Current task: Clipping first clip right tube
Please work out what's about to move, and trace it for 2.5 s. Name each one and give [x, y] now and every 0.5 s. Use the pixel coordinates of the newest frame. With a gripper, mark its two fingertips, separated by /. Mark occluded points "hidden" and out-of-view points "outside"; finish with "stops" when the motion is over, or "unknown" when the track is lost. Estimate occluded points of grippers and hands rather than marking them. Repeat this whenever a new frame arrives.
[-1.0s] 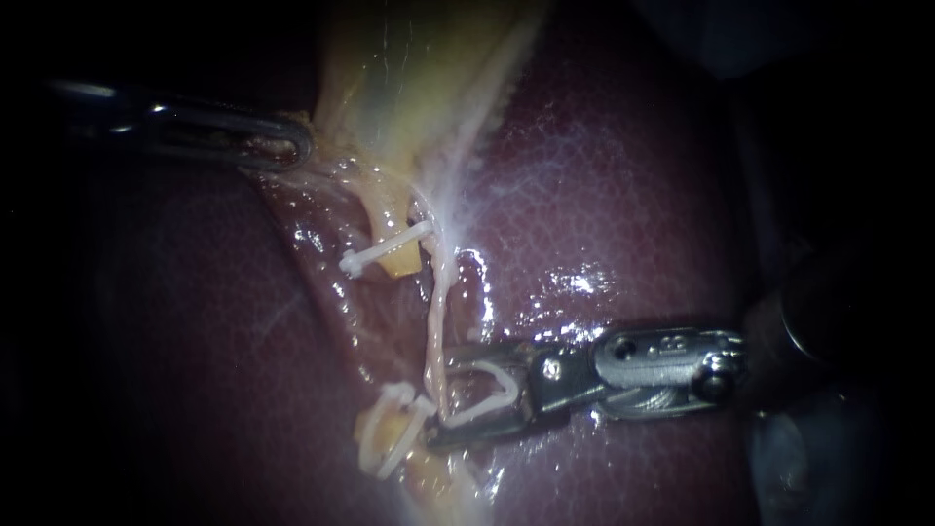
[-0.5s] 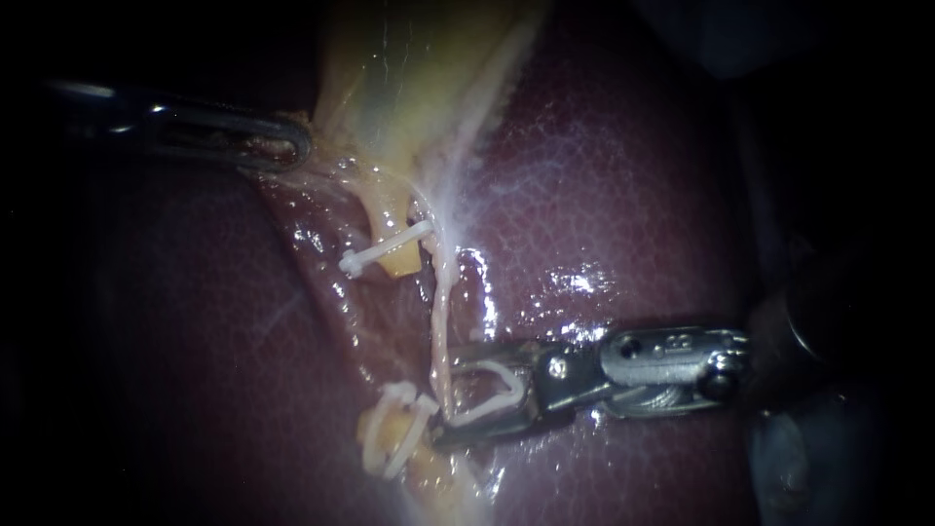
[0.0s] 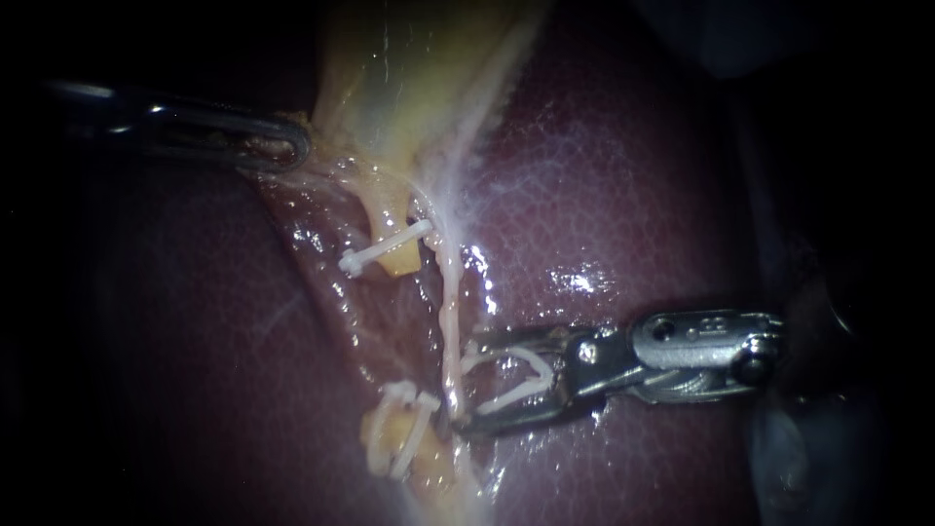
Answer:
white surgical clip: [510, 380] [500, 378] [454, 396] [454, 416] [459, 430] [454, 435]
right gripper: [466, 346]/[456, 425] [457, 343]/[444, 419] [401, 388]/[413, 445] [392, 405]/[409, 473] [399, 419]/[415, 484] [393, 435]/[399, 462]

